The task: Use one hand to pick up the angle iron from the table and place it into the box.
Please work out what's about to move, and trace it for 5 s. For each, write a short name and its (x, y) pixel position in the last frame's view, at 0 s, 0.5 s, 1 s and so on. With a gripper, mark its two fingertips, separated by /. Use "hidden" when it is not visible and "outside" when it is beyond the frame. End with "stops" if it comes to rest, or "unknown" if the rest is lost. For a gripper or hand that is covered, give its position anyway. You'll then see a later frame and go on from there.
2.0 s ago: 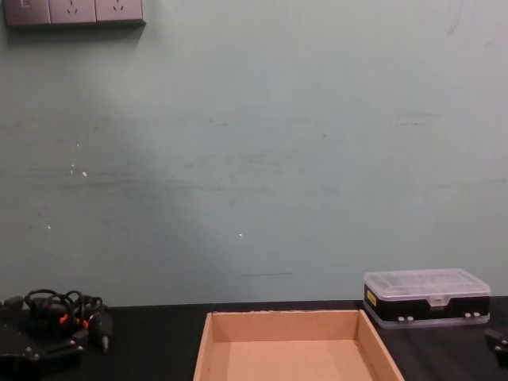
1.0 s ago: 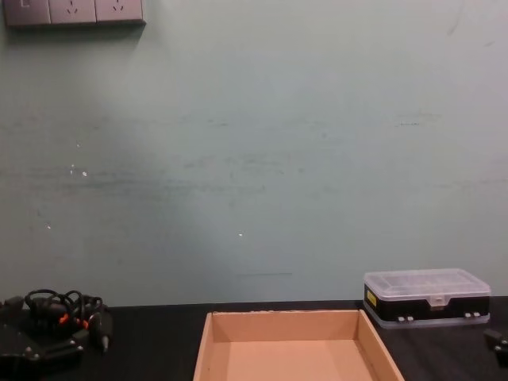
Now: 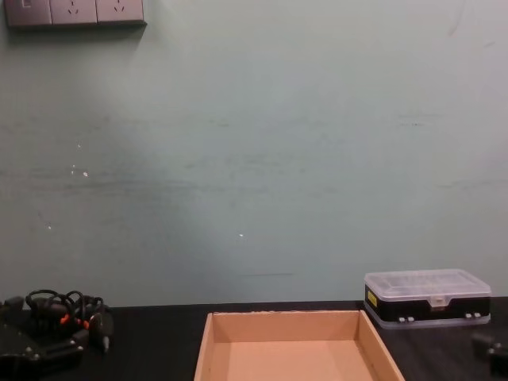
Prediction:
robot's right gripper: (478, 347)/outside outside/(495, 379) outside outside outside outside outside outside outside (410, 286)/(415, 283) (348, 281)/(352, 278)

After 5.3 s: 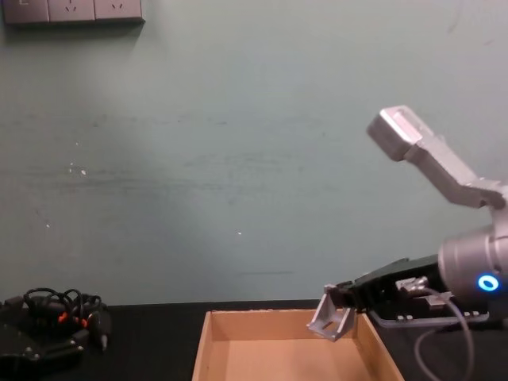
silver angle bracket: (333, 315) (326, 330) (332, 348) (342, 350) stops
robot's right gripper: (334, 297)/(339, 294) (329, 314)/(333, 312) (323, 318)/(335, 310) (311, 325)/(344, 304) (307, 328)/(350, 301) (308, 316)/(352, 289) (328, 325)/(376, 296) outside outside outside outside

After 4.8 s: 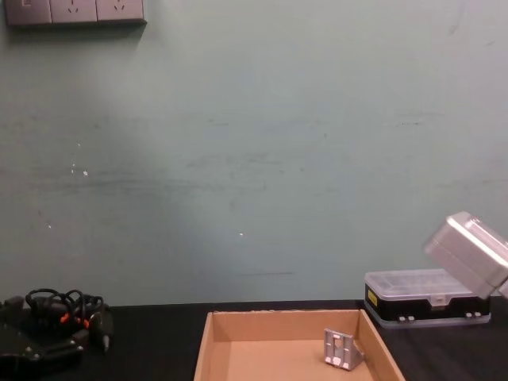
silver angle bracket: hidden hidden hidden hidden hidden (350, 364) (330, 342) (305, 346) (299, 355) (302, 367) (302, 367)
robot's right gripper: outside outside outside outside outside (359, 332)/(363, 328) (339, 319)/(343, 316) (308, 327)/(311, 324) (302, 330)/(310, 325) (291, 338)/(318, 317) (284, 342)/(327, 310)

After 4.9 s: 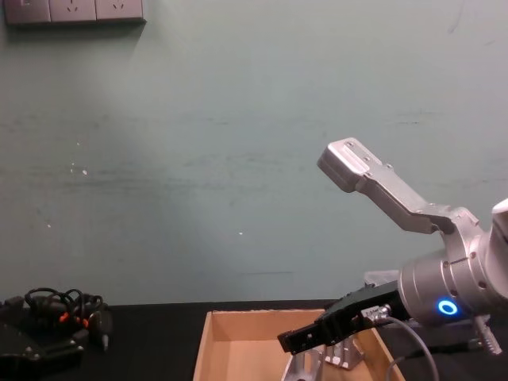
robot's right gripper: (284, 344)/(326, 312) (282, 339)/(327, 302) outside/(342, 354) outside outside outside outside outside outside outside outside

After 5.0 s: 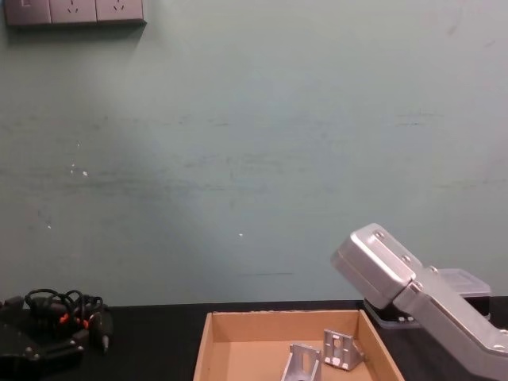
silver angle bracket: hidden hidden hidden (294, 379) (268, 344) (259, 350) (253, 365) (252, 369) stops
robot's right gripper: outside outside outside outside/(301, 364) (250, 338)/(277, 321) (235, 346)/(261, 332) (233, 354)/(260, 339) (223, 358)/(270, 333) (232, 342)/(281, 317) (303, 296)/(361, 271) (344, 311)/(407, 287)

